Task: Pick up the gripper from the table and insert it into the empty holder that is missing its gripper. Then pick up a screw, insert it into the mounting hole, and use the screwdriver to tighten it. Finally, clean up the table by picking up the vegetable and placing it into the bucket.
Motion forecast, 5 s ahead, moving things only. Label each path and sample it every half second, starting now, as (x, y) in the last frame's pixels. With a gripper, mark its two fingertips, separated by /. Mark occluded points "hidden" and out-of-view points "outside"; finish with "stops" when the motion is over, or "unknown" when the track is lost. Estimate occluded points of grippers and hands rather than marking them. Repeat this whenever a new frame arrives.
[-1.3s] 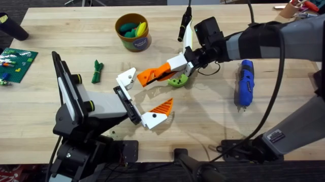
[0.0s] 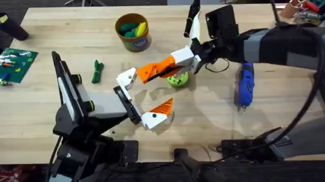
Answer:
orange gripper finger piece: (148, 72) (147, 74) (145, 76) (144, 77) (143, 77) (141, 77) (138, 78) (137, 77) (136, 75) stops
robot's right gripper: (160, 71)/(160, 71) (157, 74)/(157, 74) (156, 75)/(156, 75) (155, 76)/(155, 76) (153, 76)/(153, 76) (151, 77)/(151, 77) (147, 78)/(147, 78) (144, 76)/(144, 76) (141, 73)/(141, 73) stops

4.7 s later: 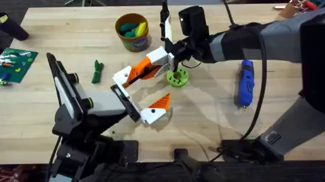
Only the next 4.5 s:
robot's right gripper: (139, 73)/(139, 73) (138, 73)/(138, 73) (137, 73)/(137, 73) (137, 73)/(137, 73) (137, 72)/(137, 72) (137, 72)/(137, 72) (136, 73)/(136, 73) (136, 72)/(136, 72) (137, 73)/(137, 73) (129, 71)/(138, 82)

